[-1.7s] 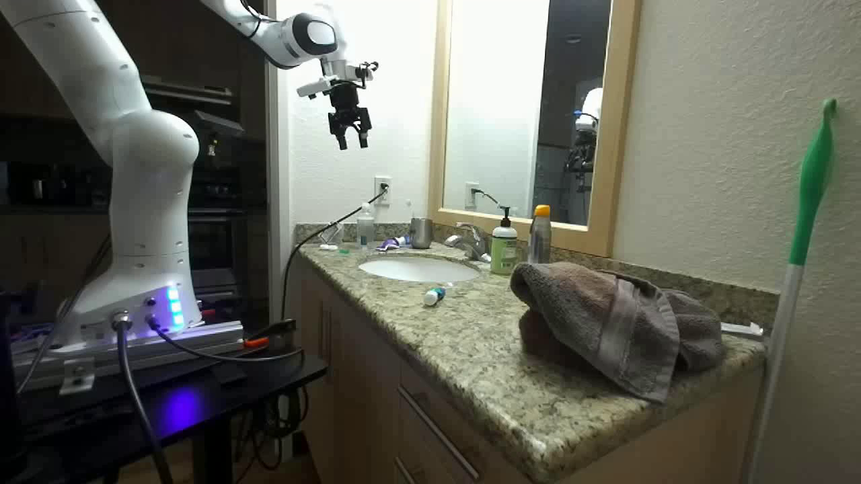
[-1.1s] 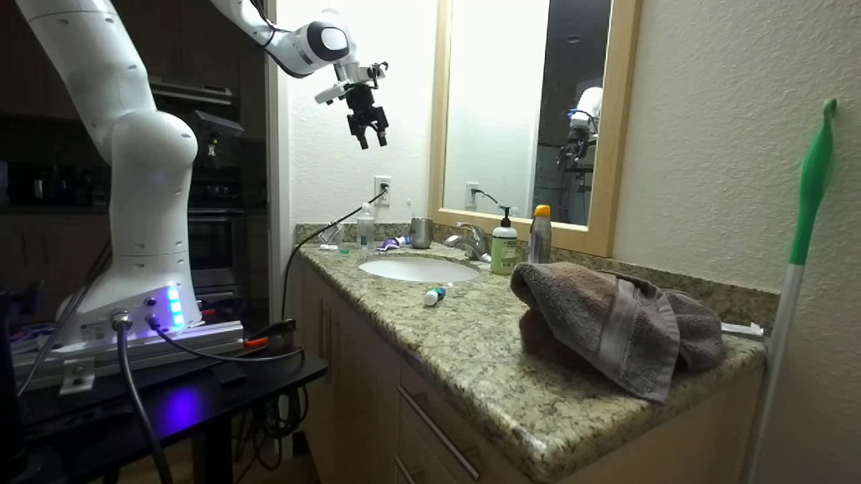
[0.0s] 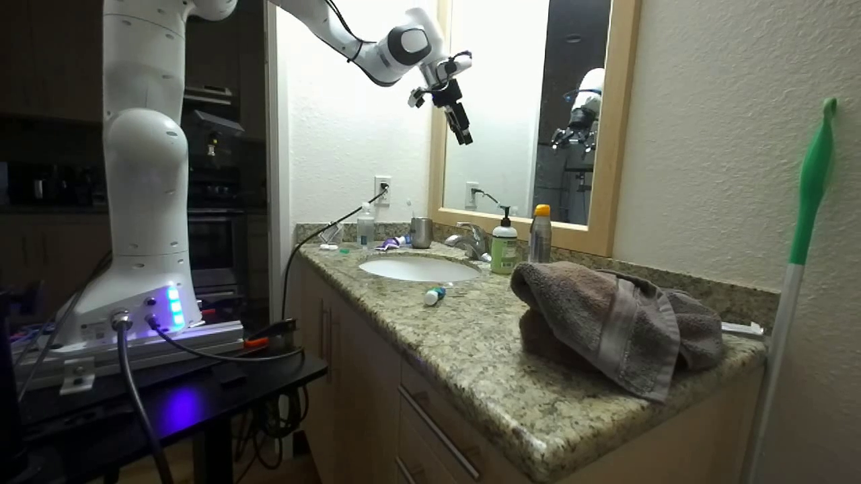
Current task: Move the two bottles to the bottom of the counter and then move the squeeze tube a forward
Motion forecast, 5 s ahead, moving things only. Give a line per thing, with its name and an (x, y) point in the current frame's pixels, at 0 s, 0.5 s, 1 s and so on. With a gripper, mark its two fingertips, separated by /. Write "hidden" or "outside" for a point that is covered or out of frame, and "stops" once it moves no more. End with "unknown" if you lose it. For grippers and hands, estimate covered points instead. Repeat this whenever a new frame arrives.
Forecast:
green soap pump bottle: (503, 246) (503, 246) (503, 246) (503, 246) (503, 246) (503, 246) (503, 246) (503, 246) (501, 245) (504, 236) (496, 228)
gripper: (470, 143)/(463, 144) (505, 180)/(507, 179) (501, 186)/(506, 184) (493, 204)/(498, 199) (496, 211)/(504, 207) (499, 213)/(508, 209) (498, 214)/(507, 211) (498, 222)/(508, 220) (501, 225)/(506, 223) (506, 217)/(509, 214) (493, 214)/(493, 214)

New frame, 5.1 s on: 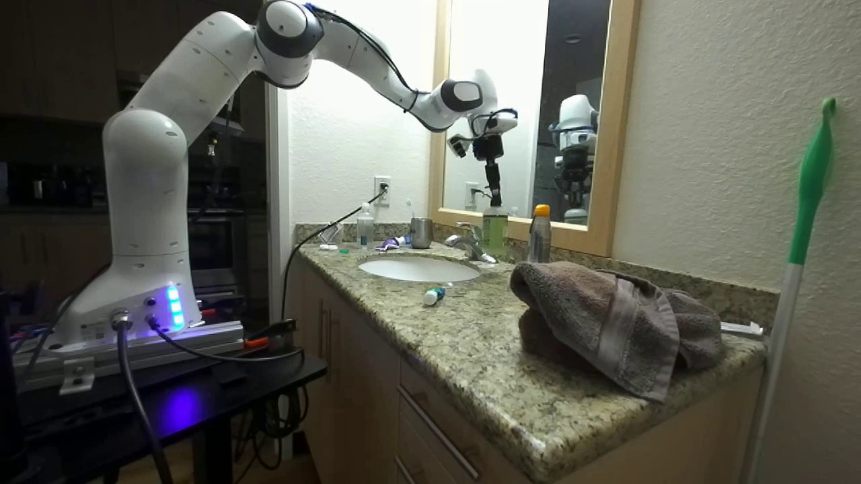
green soap pump bottle: (494, 226) (489, 234) (487, 248) (489, 270) (483, 255) (477, 241) (469, 255) (460, 277) stops
gripper: (498, 204)/(498, 204) (513, 173)/(513, 177) (491, 224)/(494, 225) (497, 242)/(503, 242) (489, 243)/(497, 241) (478, 213)/(484, 211) (474, 225)/(480, 224) (463, 245)/(471, 245) (451, 246)/(460, 243) (450, 247)/(460, 244) (440, 252)/(459, 245)

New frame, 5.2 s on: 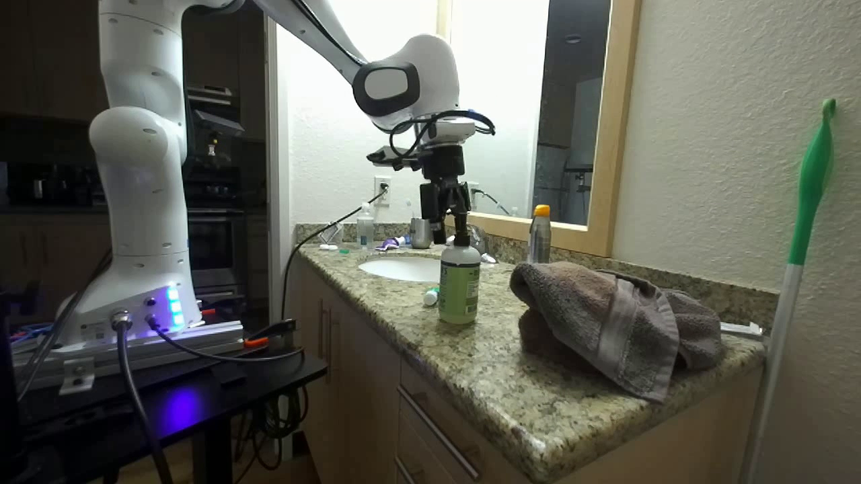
gripper: (443, 243)/(461, 236) (451, 211)/(464, 209) (443, 164)/(447, 165) (442, 161)/(440, 160) (453, 190)/(450, 193) (483, 179)/(485, 181) (485, 194)/(491, 195) (498, 201)/(513, 197) (519, 208)/(543, 203) (526, 221)/(553, 217) (530, 226)/(558, 221)

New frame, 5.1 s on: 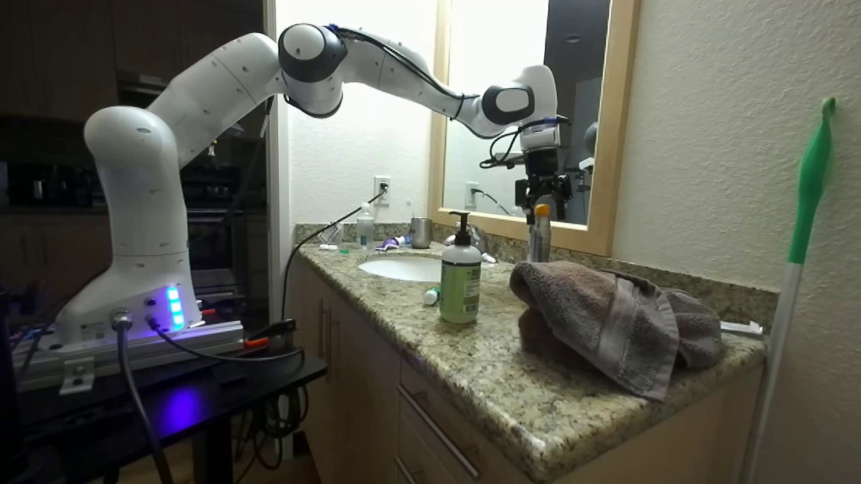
gripper: (533, 225)/(560, 220) (530, 224)/(556, 219) (530, 226)/(556, 221) (538, 231)/(553, 228) (546, 232)/(561, 229) (532, 218)/(544, 216) (521, 199)/(532, 198) (517, 211)/(539, 211) (531, 216)/(558, 215) stops

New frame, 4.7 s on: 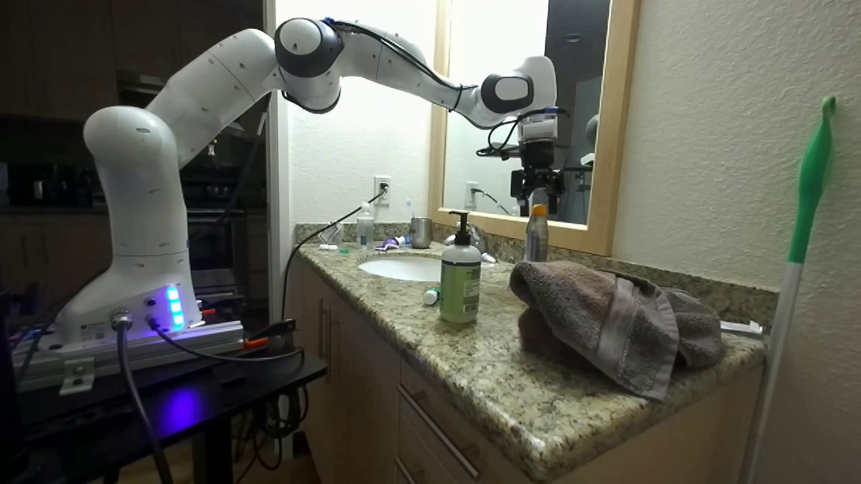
silver spray bottle with orange cap: (537, 243) (537, 243) (535, 243) (534, 243) (530, 231) (517, 198) (505, 186) (486, 204) (446, 222) (418, 226) (416, 236)
gripper: (527, 218)/(552, 215) (525, 221)/(550, 218) (524, 228)/(549, 226) (528, 232)/(543, 231) (526, 224)/(540, 223) (512, 178)/(523, 177) (498, 165)/(508, 165) (488, 181)/(498, 182) (446, 213)/(453, 216) (411, 197)/(415, 195) (409, 221)/(410, 217)

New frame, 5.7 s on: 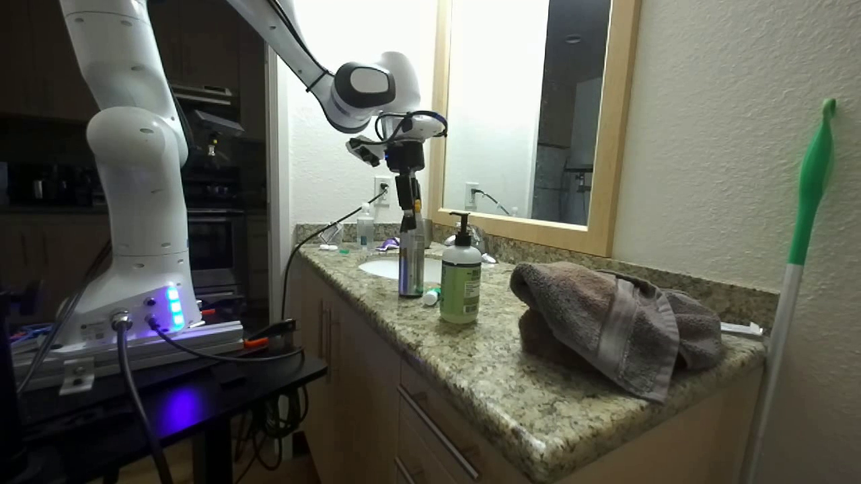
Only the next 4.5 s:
gripper: (413, 228)/(416, 229) (414, 229)/(418, 229) (419, 231)/(423, 229) (427, 231)/(430, 229) (428, 228)/(433, 227) (448, 170)/(453, 174) (465, 146)/(480, 157) (470, 160)/(482, 171) (481, 194)/(496, 204) (491, 195)/(498, 205)

